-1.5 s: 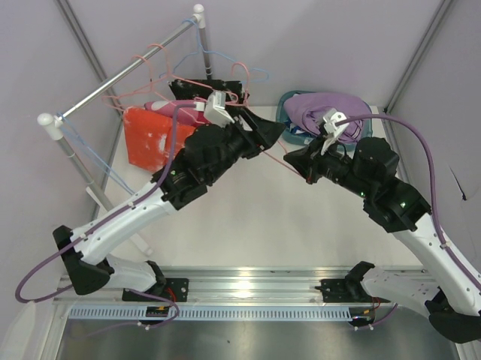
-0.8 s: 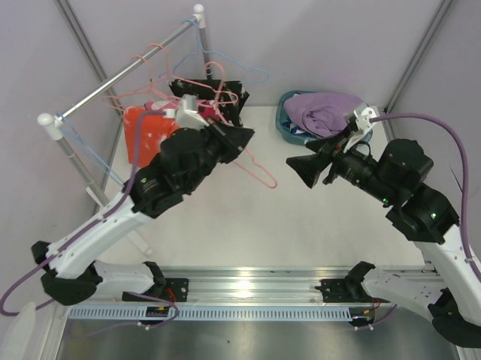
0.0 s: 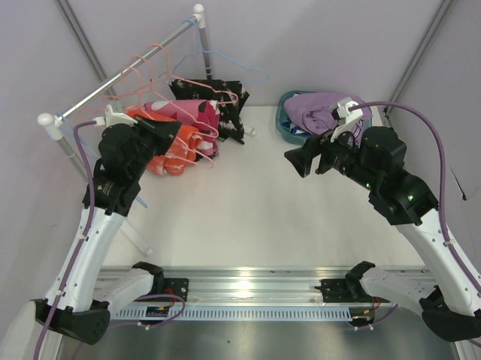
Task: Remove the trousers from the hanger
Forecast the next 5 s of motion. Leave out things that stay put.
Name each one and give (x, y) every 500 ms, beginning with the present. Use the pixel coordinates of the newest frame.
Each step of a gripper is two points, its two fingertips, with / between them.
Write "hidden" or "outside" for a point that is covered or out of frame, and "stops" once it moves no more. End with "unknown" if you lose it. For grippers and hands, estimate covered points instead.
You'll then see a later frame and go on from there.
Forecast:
pink wire hanger: (147, 124) (141, 128) (134, 132) (128, 136) (121, 137) (114, 134) (110, 135) (112, 136) (110, 134) (107, 132) (106, 130)
robot's left gripper: (179, 123)/(179, 123) (162, 116)/(162, 116) (155, 118)/(155, 118) (148, 130)/(151, 115) (155, 147)/(168, 130) (132, 159)/(152, 142) (124, 154)/(145, 138) (165, 123)/(184, 109) (180, 119)/(198, 107) (182, 115)/(196, 104) (184, 110)/(185, 109)
robot's right gripper: (287, 152)/(309, 141) (282, 148)/(303, 137) (282, 148)/(304, 136) (282, 149)/(306, 135) (280, 144)/(305, 135) (272, 140)/(295, 135) (272, 139)/(295, 135) (289, 133)/(313, 135) (300, 133)/(323, 135) (307, 134)/(330, 138) (309, 134)/(331, 138)

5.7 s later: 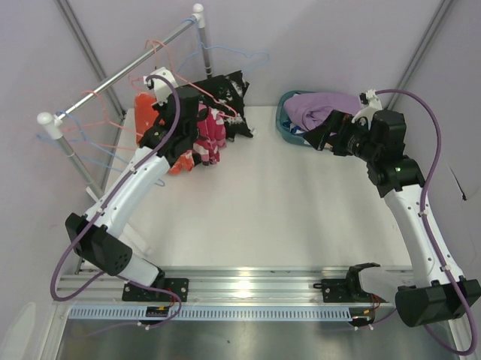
orange and white trousers: (164, 135) (163, 141) (162, 140) (161, 136) (160, 133) (158, 134) (156, 129) (168, 131) (214, 148) (284, 165) (300, 158)
pink wire hanger: (106, 130) (104, 129) (106, 130) (111, 132) (115, 134) (114, 134) (114, 135) (114, 137) stops
pink wire hanger: (164, 97) (162, 101) (160, 102) (159, 102) (158, 101) (154, 103) (154, 93) (169, 96) (206, 116) (271, 142) (297, 127)
robot's left gripper: (174, 108)/(174, 108) (166, 102)/(166, 102) (169, 112)/(169, 112) (158, 123)/(167, 115) (159, 122)/(168, 116) (161, 119)/(161, 119) (158, 105)/(158, 105) (183, 110)/(183, 110) (217, 132)/(217, 132) (272, 156)/(272, 156) (299, 142)/(299, 142)
robot's right gripper: (305, 135)/(327, 139) (303, 133)/(324, 137) (302, 134)/(323, 138) (302, 134)/(323, 138) (303, 136)/(324, 140) (303, 137)/(324, 141) (301, 135)/(321, 138) (285, 143)/(304, 137) (265, 169)/(284, 150) (285, 174)/(308, 156) (305, 177)/(331, 159)

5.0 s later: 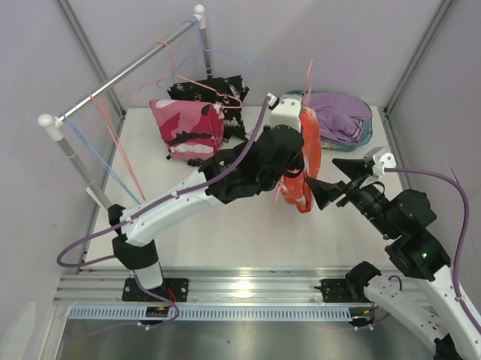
orange and white trousers: (301, 159) (291, 141) (288, 142) (294, 137) (294, 125) (292, 109) (289, 107) (283, 137) (268, 127) (267, 112) (254, 121)
pink wire hanger: (298, 128) (289, 111) (289, 111) (290, 111) (283, 107) (274, 102) (266, 102) (258, 112) (249, 101) (250, 85) (250, 88)
robot's left gripper: (299, 144)/(299, 144) (293, 124)/(293, 124) (293, 124)/(293, 124) (294, 124)/(294, 124) (276, 124)/(276, 124) (260, 127)/(260, 127) (248, 129)/(248, 129) (241, 121)/(241, 121) (250, 110)/(250, 110) (251, 95)/(251, 95) (254, 98)/(254, 98)
robot's right gripper: (306, 176)/(332, 159) (292, 179)/(317, 160) (281, 168)/(305, 148) (296, 148)/(296, 147) (299, 136)/(299, 136) (295, 118)/(295, 117) (285, 122)/(286, 122) (283, 144)/(284, 144) (277, 161)/(286, 154) (263, 168)/(283, 152) (267, 151)/(292, 135)

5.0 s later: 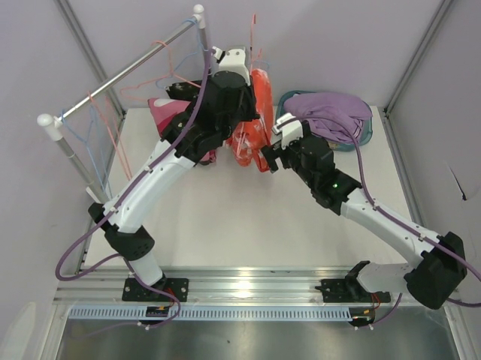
orange and white trousers: (253, 122) (256, 120) (255, 121) (255, 122) (256, 126) (258, 133) (262, 124) (271, 101) (279, 95) (277, 103) (270, 114)
pink wire hanger: (250, 88) (250, 88) (250, 88) (247, 93) (245, 100) (246, 110) (249, 117) (252, 120) (254, 115) (253, 115) (252, 120)
robot's left gripper: (254, 98)/(254, 98) (253, 98)/(253, 98) (254, 98)/(254, 98) (254, 101)/(254, 101) (249, 105)/(249, 105) (245, 110)/(245, 110) (249, 139)/(249, 139) (251, 146)/(251, 146) (254, 141)/(254, 141) (251, 128)/(251, 128) (250, 138)/(250, 138)
robot's right gripper: (266, 150)/(291, 134) (257, 153)/(280, 134) (257, 157)/(279, 140) (260, 152)/(281, 138) (271, 137)/(271, 137) (282, 123)/(282, 122) (284, 92)/(285, 92) (310, 42)/(311, 41) (300, 38)/(301, 38) (286, 66)/(287, 66) (292, 68)/(293, 68)

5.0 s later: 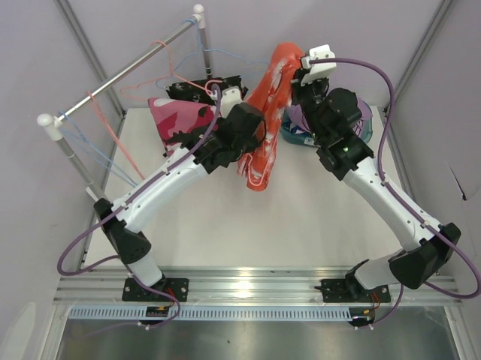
orange and white trousers: (270, 115) (294, 87) (323, 66) (365, 77) (382, 78) (404, 58) (381, 71) (350, 74) (330, 81) (329, 98) (329, 107)
pink wire hanger: (252, 120) (251, 141) (250, 153) (247, 154) (249, 152) (261, 152) (261, 152) (254, 153) (251, 157) stops
robot's left gripper: (250, 140)/(250, 140) (244, 167)/(244, 167) (237, 176)/(237, 176) (234, 172)/(234, 172) (235, 173)/(235, 173) (246, 170)/(246, 170) (247, 169)/(247, 169) (237, 171)/(237, 171) (235, 176)/(235, 176) (238, 180)/(238, 180) (238, 180)/(238, 180)
robot's right gripper: (292, 66)/(293, 66) (308, 37)/(309, 37) (352, 9)/(353, 9) (401, 21)/(402, 21) (416, 21)/(417, 21) (455, 2)/(456, 2) (400, 27)/(401, 27) (338, 28)/(338, 28) (321, 57)/(322, 57) (340, 70)/(341, 69) (346, 97)/(347, 96)

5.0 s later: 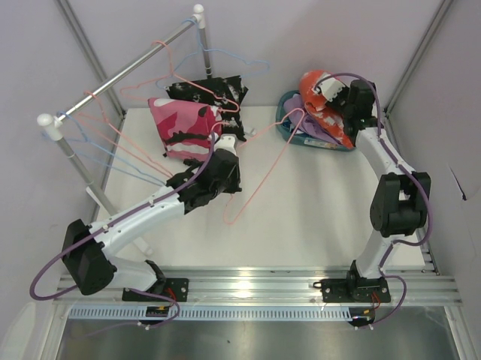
orange and white trousers: (328, 106) (331, 110) (333, 113) stops
pink wire hanger: (253, 160) (254, 161) (256, 161) (255, 161) (253, 162) (251, 161) (248, 153) (244, 151) (240, 151) (238, 151) (235, 155)
robot's left gripper: (238, 180)/(238, 180) (240, 181)/(240, 181) (240, 181)/(240, 181) (238, 182)/(238, 182) (239, 182)/(239, 182) (233, 180)/(233, 180) (232, 167)/(232, 167) (232, 166)/(232, 166) (240, 175)/(240, 175) (239, 173)/(239, 173) (236, 173)/(236, 173)
robot's right gripper: (345, 96)/(346, 95) (362, 90)/(362, 89) (349, 120)/(357, 112) (342, 107)/(369, 96) (337, 94)/(357, 102) (332, 96)/(353, 103) (280, 120)/(295, 121) (262, 151)/(266, 151) (252, 143)/(254, 143) (250, 144)/(265, 145) (260, 142)/(276, 141)

